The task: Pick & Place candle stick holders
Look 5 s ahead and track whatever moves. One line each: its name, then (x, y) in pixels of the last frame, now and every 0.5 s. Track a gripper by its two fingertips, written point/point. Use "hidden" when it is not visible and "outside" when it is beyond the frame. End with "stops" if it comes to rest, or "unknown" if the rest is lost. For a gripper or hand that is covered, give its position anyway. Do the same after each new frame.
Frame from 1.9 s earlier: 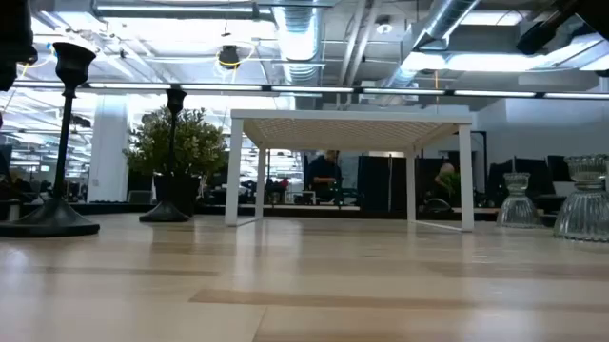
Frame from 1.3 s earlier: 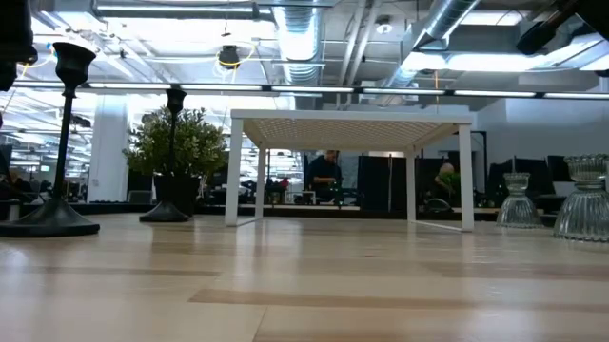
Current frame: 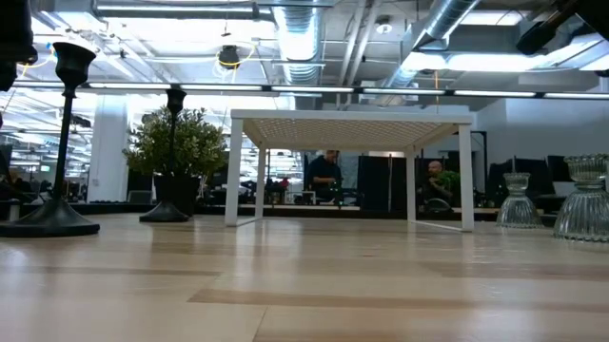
robot's left gripper: outside outside outside outside outside outside outside outside outside (184, 37)/(197, 29) (176, 69)/(189, 63)
robot's right gripper: outside outside outside outside outside outside outside outside outside outside outside/(498, 0)

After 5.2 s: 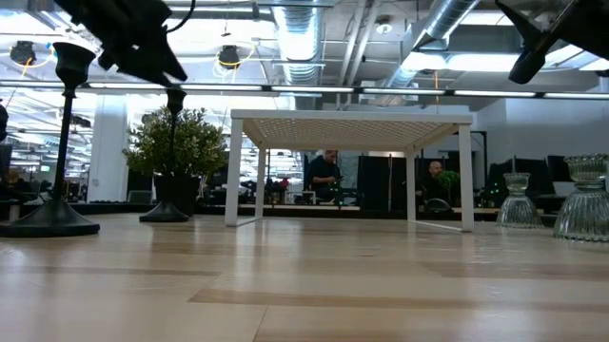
black metal candlestick holder: (169, 160) (169, 160) (169, 160) (168, 160) (177, 144) (192, 108) (223, 54) (269, 55) (285, 78) (287, 82) (289, 85)
robot's left gripper: (170, 83)/(184, 76) (162, 116)/(176, 110) (166, 135)/(182, 128) (169, 130)/(180, 126) (175, 132)/(176, 131) (200, 71)/(200, 70) (212, 7)/(213, 7) (282, 32)/(282, 32) (291, 55)/(292, 54) (292, 69)/(292, 68) (293, 71)/(294, 71)

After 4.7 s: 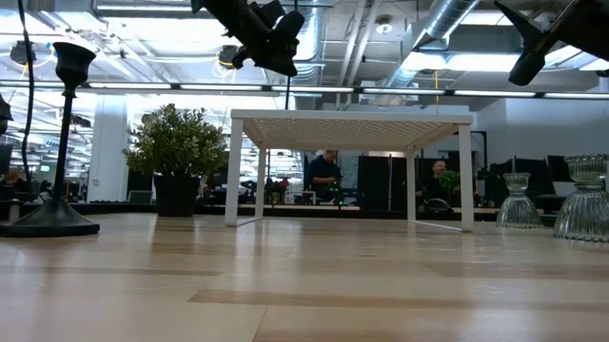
short black metal candlestick holder: (60, 146) (60, 146) (60, 146) (60, 146) (60, 146) (60, 146) (60, 146) (63, 148) (66, 149) (68, 52) hidden
robot's left gripper: (293, 71)/(293, 71) (293, 70)/(296, 69) (276, 56)/(289, 49) outside (81, 65)/(71, 39) (42, 85)/(20, 51) (55, 126)/(40, 98) (88, 139)/(81, 116) (96, 131)/(95, 124) (112, 49)/(113, 47) outside

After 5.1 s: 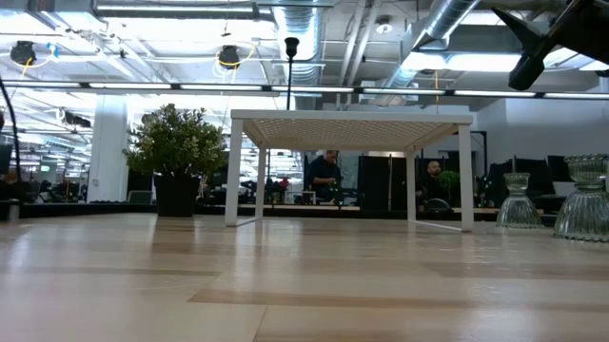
short black metal candlestick holder: hidden hidden (350, 17) (348, 58) (343, 79) (343, 91) stops
robot's left gripper: outside outside outside (345, 43)/(346, 43) (342, 63)/(343, 63) (345, 79)/(346, 78) (343, 81)/(345, 81) (342, 82)/(346, 81) (336, 66)/(346, 63) outside outside
robot's right gripper: outside/(494, 7) outside/(494, 7) outside/(494, 7) outside/(494, 8) outside/(494, 8) outside/(494, 8) outside/(494, 8) outside/(494, 8) outside/(493, 9) outside/(489, 19) outside

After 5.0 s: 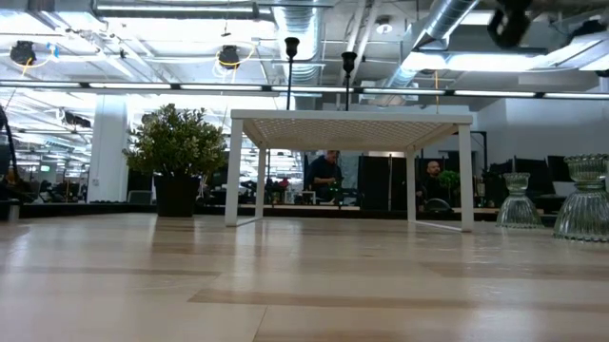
tall black metal candlestick holder: hidden hidden hidden hidden hidden hidden (116, 44) (211, 31) (296, 23) (317, 20) (335, 15)
robot's right gripper: outside outside outside outside outside outside outside outside/(406, 13) outside/(335, 1) outside outside

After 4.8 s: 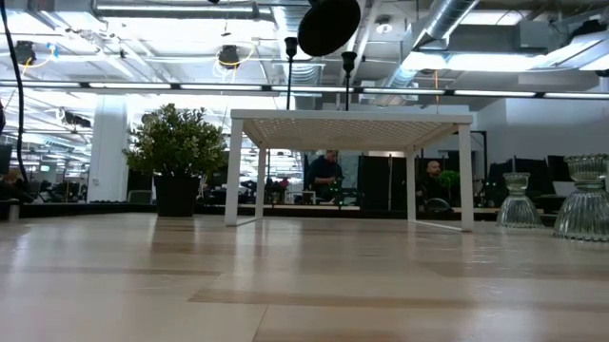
tall black metal candlestick holder: (324, 16) (350, 12) (375, 8) (394, 24) (413, 46) (403, 59) (392, 73) (393, 78) stops
robot's right gripper: outside outside outside outside (404, 55)/(404, 55) (387, 82)/(387, 82) (382, 91)/(382, 91) (383, 93)/(384, 95) (383, 90)/(389, 94) (420, 76)/(431, 83) (491, 123)/(510, 126)

